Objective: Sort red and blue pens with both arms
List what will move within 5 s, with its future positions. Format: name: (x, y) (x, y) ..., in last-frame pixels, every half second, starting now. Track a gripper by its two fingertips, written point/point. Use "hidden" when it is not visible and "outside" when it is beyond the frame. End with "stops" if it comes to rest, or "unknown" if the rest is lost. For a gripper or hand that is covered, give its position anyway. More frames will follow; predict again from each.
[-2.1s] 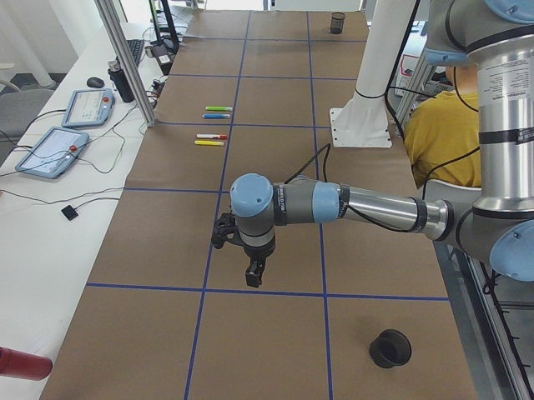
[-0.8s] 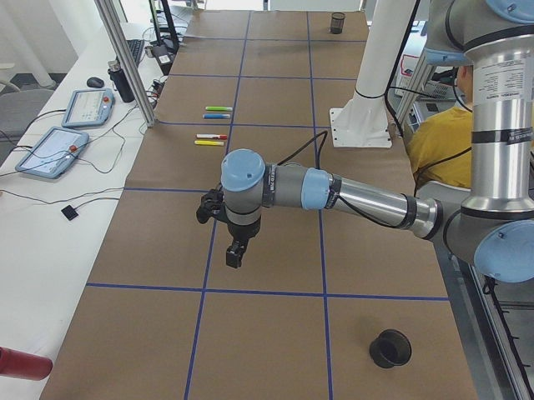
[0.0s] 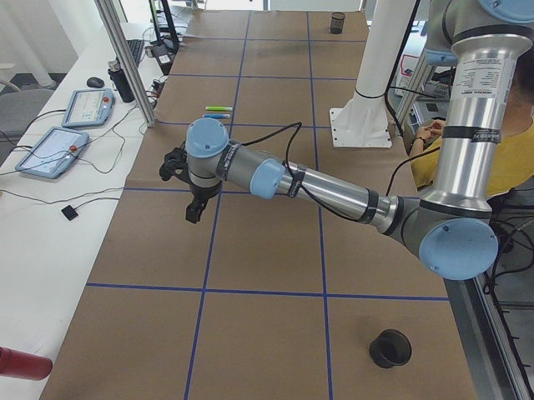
robot's left gripper: (197, 217)/(212, 192) (202, 180)/(215, 159) (212, 157)/(221, 137) (219, 144)/(225, 128) (218, 137)/(223, 122) (218, 139)/(223, 125) (224, 139)/(227, 130) (224, 139)/(227, 132) (225, 140)/(227, 133) stops
robot's right gripper: (251, 6)/outside (249, 13)/(243, 5) stops

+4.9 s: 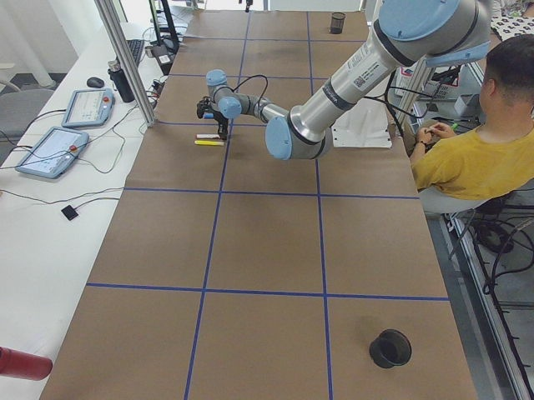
white pen with red cap: (212, 137) (210, 132) (209, 127) (205, 125) (200, 126) (194, 127) (206, 149) (244, 204) (283, 259) (329, 297) (380, 323)
robot's left gripper: (225, 141)/(226, 136) (225, 141)/(226, 137) (224, 137)/(225, 135) (220, 124)/(221, 121) (216, 120)/(217, 117) (214, 131)/(215, 129) (212, 150)/(214, 147) (236, 198)/(237, 195) (299, 257)/(297, 251) (370, 293)/(365, 287) (402, 306)/(397, 301)

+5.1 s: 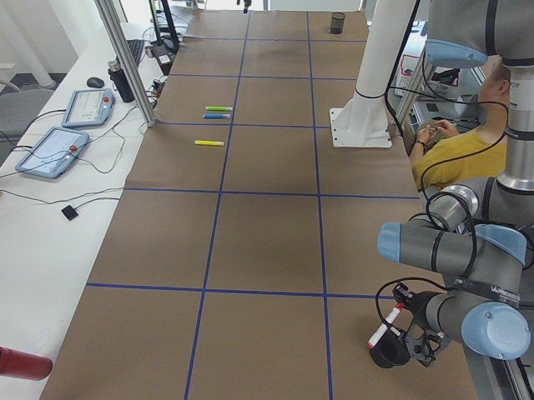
white pen with red cap: (385, 326) (392, 327) (399, 327) (398, 333) (395, 340) (392, 346) stops
robot's left gripper: (403, 305)/(398, 300) (411, 300)/(406, 296) (414, 302)/(409, 300) (413, 308)/(408, 305) (422, 319)/(396, 307) (413, 330)/(385, 312) (398, 347)/(372, 317) (361, 348)/(341, 310) (305, 327)/(297, 291) (268, 296)/(270, 264) (262, 289)/(266, 258)
robot's right gripper: (246, 17)/(239, 9) (246, 16)/(239, 8) (245, 16)/(239, 8) (245, 16)/(239, 8) (244, 15)/(238, 7) (244, 16)/(238, 8) (245, 16)/(239, 8) (245, 17)/(239, 9) (244, 18)/(239, 10) (243, 29)/(239, 22) (241, 59)/(239, 51)

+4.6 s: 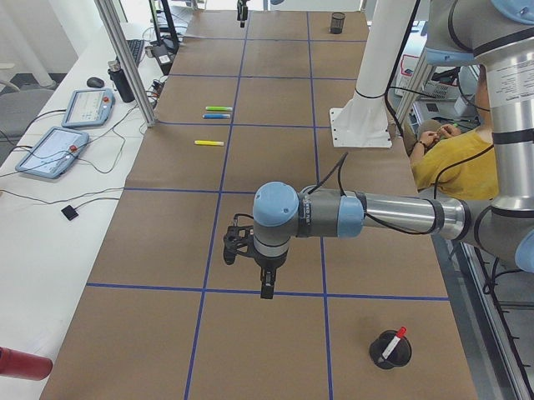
robot's right gripper: (242, 35)/(239, 28) (240, 67)/(239, 58) (231, 94)/(231, 84) (227, 114)/(228, 104) (227, 121)/(228, 111) (227, 121)/(227, 115) stops

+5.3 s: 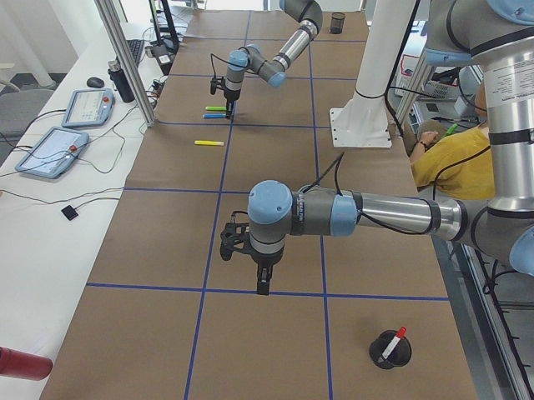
blue pen: (217, 116) (217, 116) (211, 112) (205, 107) (202, 94) (214, 61) (226, 29) hidden hidden hidden hidden
robot's right gripper: (227, 120)/(227, 117) (227, 120)/(227, 117) (224, 119)/(224, 116) (215, 112)/(215, 110) (214, 93)/(214, 91) (221, 62)/(221, 60) (236, 31)/(236, 30) (253, 4)/(252, 2) outside outside (328, 3)/(330, 3)

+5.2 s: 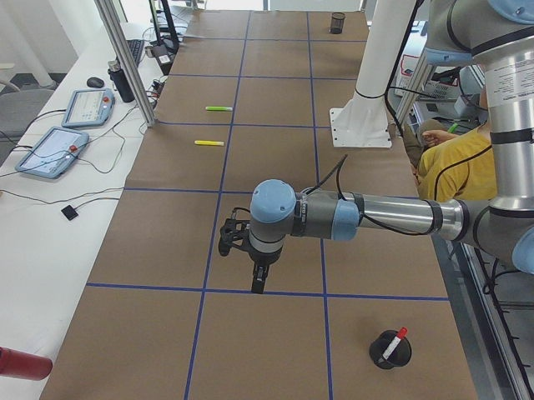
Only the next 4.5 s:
blue pen: hidden hidden hidden (341, 7) (341, 10) (340, 14) (338, 20) stops
robot's right gripper: (331, 3)/(333, 3) (339, 4)/(341, 4) (344, 7)/(346, 8) (346, 8)/(348, 9) (347, 10)/(349, 11) (347, 12)/(349, 13) (344, 12)/(348, 15) (339, 4)/(349, 9) outside/(336, 2) outside

